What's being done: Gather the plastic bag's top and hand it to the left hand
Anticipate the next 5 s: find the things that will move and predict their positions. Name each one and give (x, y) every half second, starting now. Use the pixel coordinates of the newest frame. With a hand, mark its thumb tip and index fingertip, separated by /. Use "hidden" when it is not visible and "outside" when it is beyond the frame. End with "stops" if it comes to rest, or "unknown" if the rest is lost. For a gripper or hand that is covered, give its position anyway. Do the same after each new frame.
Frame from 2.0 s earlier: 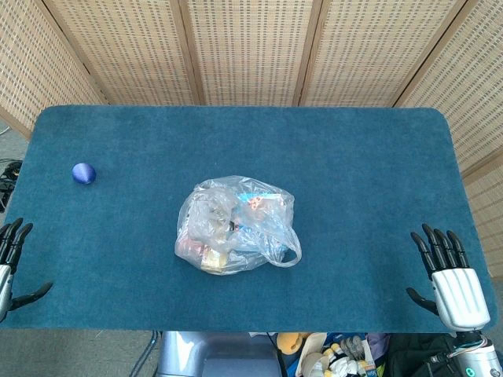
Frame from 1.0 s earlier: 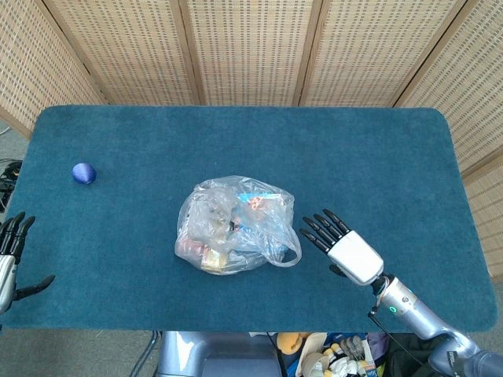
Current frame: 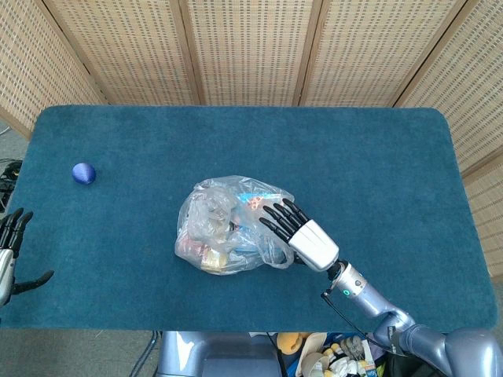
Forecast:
left robot hand: (53, 272)/(32, 212) (53, 270)/(31, 211) (52, 269)/(30, 210) (49, 268)/(28, 209) (50, 267)/(28, 208) (65, 268)/(48, 207) (98, 266)/(92, 206) (136, 258)/(141, 206) (165, 254)/(175, 205) (184, 253)/(200, 202) (203, 242)/(223, 194)
right robot hand: (286, 258)/(260, 219) (267, 253)/(249, 210) (253, 247)/(247, 196) (253, 221)/(262, 167) (256, 200)/(276, 141) (265, 192)/(275, 134) (273, 191)/(278, 133) (279, 188)/(285, 130) stops

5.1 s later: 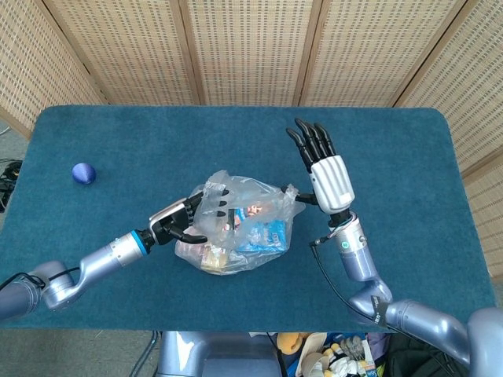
left robot hand: (207, 240)/(228, 192) (220, 238)/(243, 195) (231, 239)/(257, 200) (242, 236)/(270, 201) (253, 235)/(278, 200) (258, 241)/(281, 201) (258, 240)/(279, 197) (264, 244)/(285, 200) (271, 246)/(292, 202) (281, 243)/(299, 201) (285, 239)/(303, 199)
right robot hand: (282, 188)/(287, 130) (280, 190)/(284, 130) (278, 190)/(281, 129) (273, 191)/(275, 129) (271, 190)/(272, 127) (270, 191)/(271, 127) (266, 195)/(266, 130) (265, 193)/(264, 128) (262, 191)/(260, 126) (257, 192)/(253, 126) (253, 193)/(249, 126)

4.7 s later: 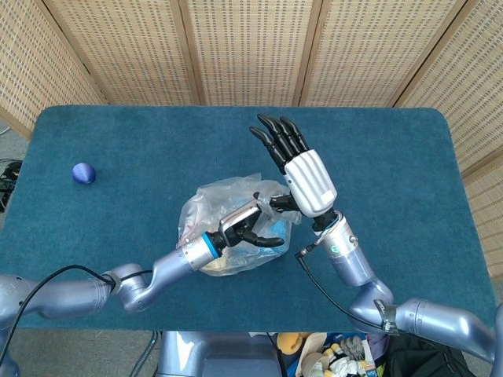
left robot hand: (284, 241)/(301, 200) (287, 237)/(304, 199) (289, 236)/(308, 199) (290, 235)/(311, 199) (290, 233)/(314, 196) (294, 232)/(319, 195) (295, 229)/(321, 194) (296, 230)/(322, 194) (297, 232)/(324, 194) (300, 237)/(327, 197) (304, 226)/(308, 214)
right robot hand: (255, 194)/(251, 128) (253, 193)/(248, 125) (251, 192)/(246, 124) (253, 192)/(247, 124) (261, 192)/(252, 122) (275, 194)/(257, 124) (289, 192)/(272, 120) (336, 168)/(328, 90) (388, 182)/(393, 112) (396, 233)/(407, 174) (394, 254)/(405, 199)

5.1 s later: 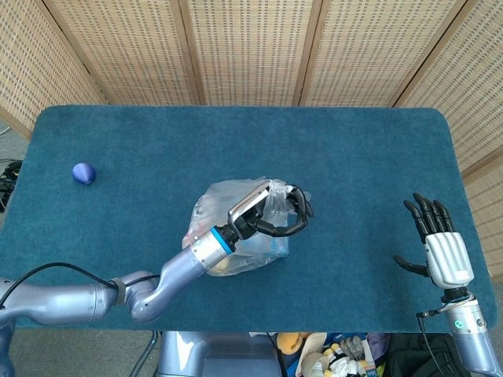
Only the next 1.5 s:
clear plastic bag of groceries: (240, 225) (240, 225) (244, 225) (263, 227)
left robot hand: (305, 222)/(303, 218) (297, 210)/(289, 219) (289, 208)/(278, 217) (278, 204)/(263, 212)

